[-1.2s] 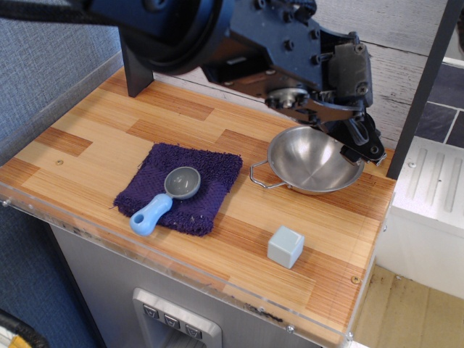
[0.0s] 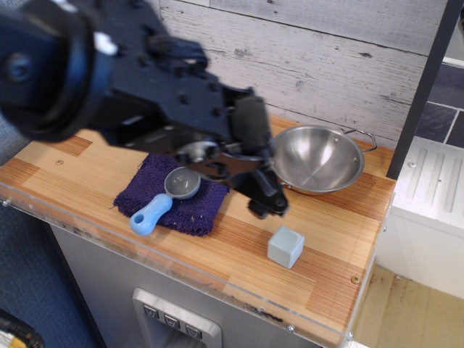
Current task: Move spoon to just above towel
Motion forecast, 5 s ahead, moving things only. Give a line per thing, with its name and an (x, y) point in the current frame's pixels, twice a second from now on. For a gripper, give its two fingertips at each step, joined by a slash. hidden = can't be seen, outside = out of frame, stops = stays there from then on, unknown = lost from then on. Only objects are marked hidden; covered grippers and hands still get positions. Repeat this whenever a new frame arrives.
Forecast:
blue-handled gray spoon: (165, 201) (166, 201) (169, 201) (173, 202) (171, 200) (174, 178) (185, 144) (207, 122) (228, 115) (243, 120) (256, 123)
black robot gripper: (257, 212)/(236, 175) (197, 231)/(178, 194) (186, 232)/(159, 202) (176, 232)/(141, 209) (169, 226)/(145, 212) (170, 202)/(153, 192) (188, 165)/(169, 161) (219, 138)/(199, 141) (244, 128)/(224, 136) (262, 130)/(238, 143) (281, 129)/(250, 148)

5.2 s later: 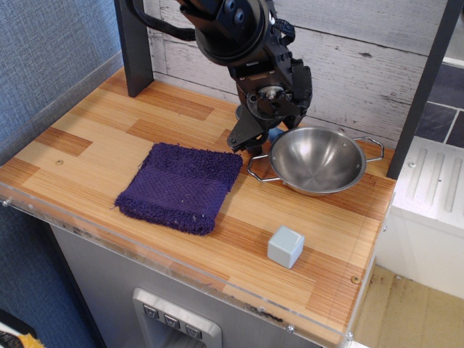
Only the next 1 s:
black robot gripper: (289, 129)/(255, 151) (286, 115)/(246, 141) (278, 88)/(231, 116)

